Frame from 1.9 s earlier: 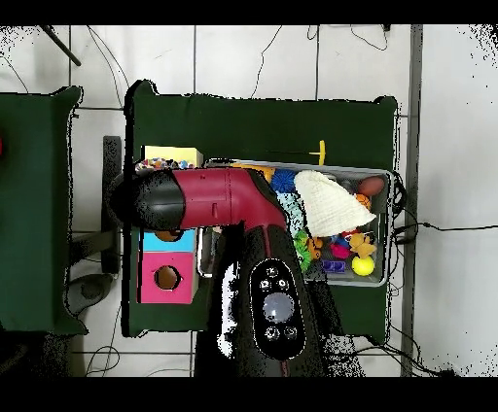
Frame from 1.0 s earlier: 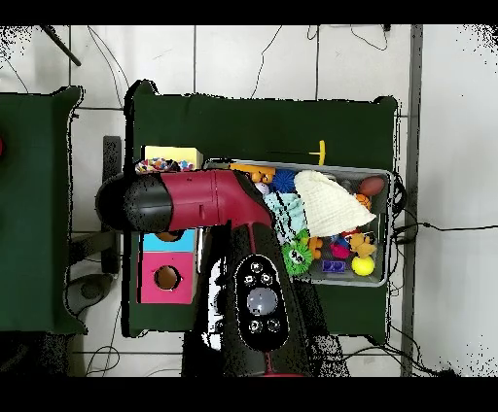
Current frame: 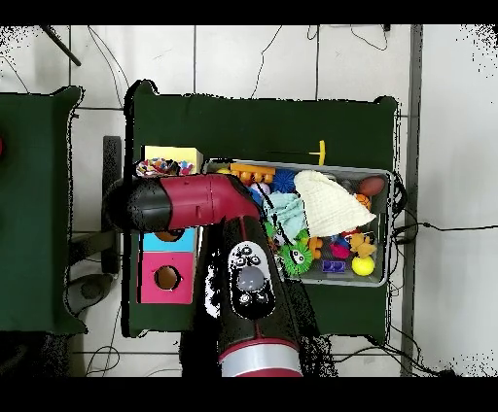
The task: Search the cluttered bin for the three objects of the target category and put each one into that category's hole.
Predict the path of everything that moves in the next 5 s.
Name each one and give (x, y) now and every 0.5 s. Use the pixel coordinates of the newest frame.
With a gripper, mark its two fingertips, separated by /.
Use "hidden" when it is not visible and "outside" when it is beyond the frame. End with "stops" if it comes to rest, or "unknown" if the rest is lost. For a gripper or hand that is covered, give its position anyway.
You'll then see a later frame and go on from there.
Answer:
gripper: (171, 185)/(171, 185) (163, 185)/(163, 185) (162, 178)/(162, 178) (163, 176)/(163, 176) (166, 173)/(166, 173) (172, 166)/(172, 166) (173, 168)/(173, 168) (173, 163)/(173, 163) (178, 156)/(178, 156) (179, 154)/(179, 154) (193, 147)/(193, 147)

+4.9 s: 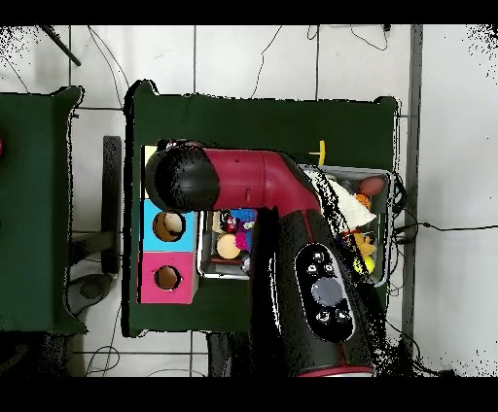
gripper: (189, 149)/(189, 149) (211, 141)/(211, 141) (248, 143)/(248, 143) (289, 149)/(307, 152) (301, 156)/(319, 159) (284, 166)/(301, 167) (299, 154)/(316, 154) (329, 136)/(347, 133) (339, 148)/(355, 146) (341, 163)/(355, 161) (337, 175)/(352, 173)

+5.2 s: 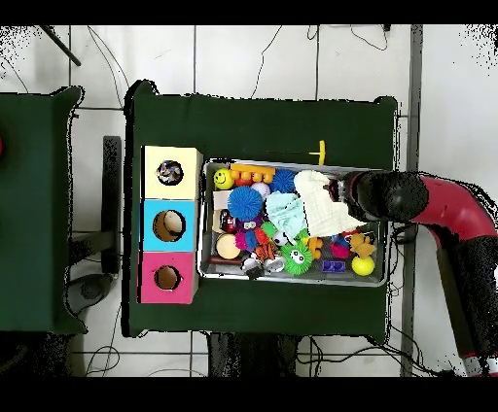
cream towel: (328, 206) (328, 206) (324, 206) (322, 205) (321, 206) (316, 207) (297, 200) (289, 198) stops
blue spiky ball: (245, 203) (245, 203) (245, 203) (245, 203) (245, 203) (245, 203) (235, 201) (228, 197) stops
gripper: (325, 187)/(339, 184) (304, 188)/(318, 184) (283, 194)/(296, 189) (274, 198)/(288, 193) (281, 199)/(295, 194) (259, 211)/(273, 206) (225, 208)/(239, 203) (263, 204)/(278, 201) (285, 204)/(301, 202) (296, 202)/(312, 201) (310, 203)/(326, 203)

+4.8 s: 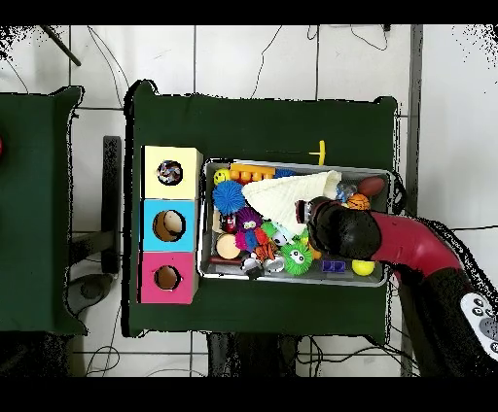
gripper: (302, 202)/(318, 201) (316, 204)/(331, 204) (312, 205)/(327, 205) (295, 207)/(310, 206) (296, 206)/(311, 205) (305, 206)/(320, 205) (310, 207)/(325, 207) (333, 215)/(348, 215) (331, 218)/(346, 218) (324, 217)/(339, 217) (308, 222)/(322, 222)

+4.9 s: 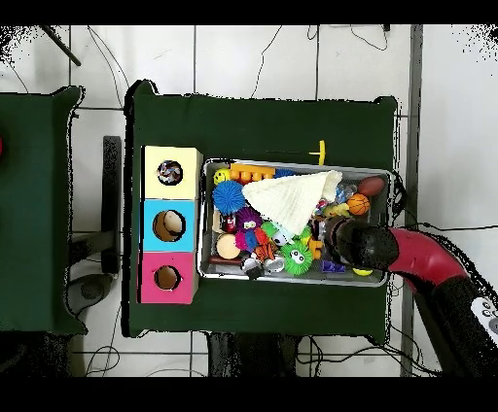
gripper: (311, 221)/(325, 221) (301, 224)/(314, 223) (303, 220)/(316, 219) (306, 204)/(321, 203) (293, 194)/(307, 192) (278, 190)/(292, 188) (296, 190)/(311, 189) (309, 190)/(324, 189) (314, 192)/(328, 190) (329, 195)/(344, 194) (336, 202)/(351, 201)

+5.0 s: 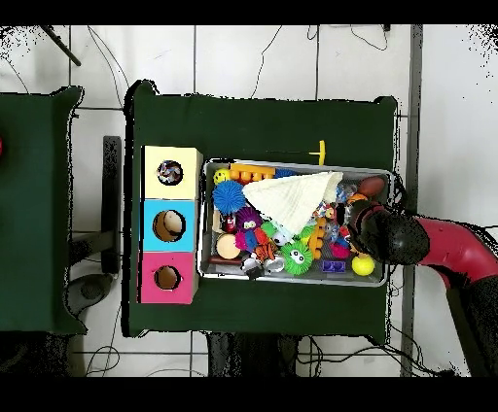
pink floral cloth: (324, 211) (324, 211) (321, 212) (317, 213) (308, 212) (297, 209) (291, 202) (289, 187) (291, 173) (288, 166) (254, 171)
cream towel: (292, 198) (292, 198) (292, 198) (292, 198) (291, 195) (291, 192) (290, 190) (289, 179) (289, 174) (289, 174) (293, 176)
light blue cloth: (280, 219) (280, 219) (280, 219) (280, 218) (277, 213) (274, 208) (273, 206) (272, 204) (273, 208) (273, 207) (278, 204)
gripper: (336, 202)/(351, 201) (335, 206)/(349, 205) (328, 212)/(342, 210) (316, 218)/(331, 216) (302, 217)/(316, 214) (283, 212)/(291, 210) (280, 206)/(281, 206) (285, 195)/(285, 195) (288, 182)/(288, 182) (285, 172)/(285, 172) (255, 177)/(255, 177)

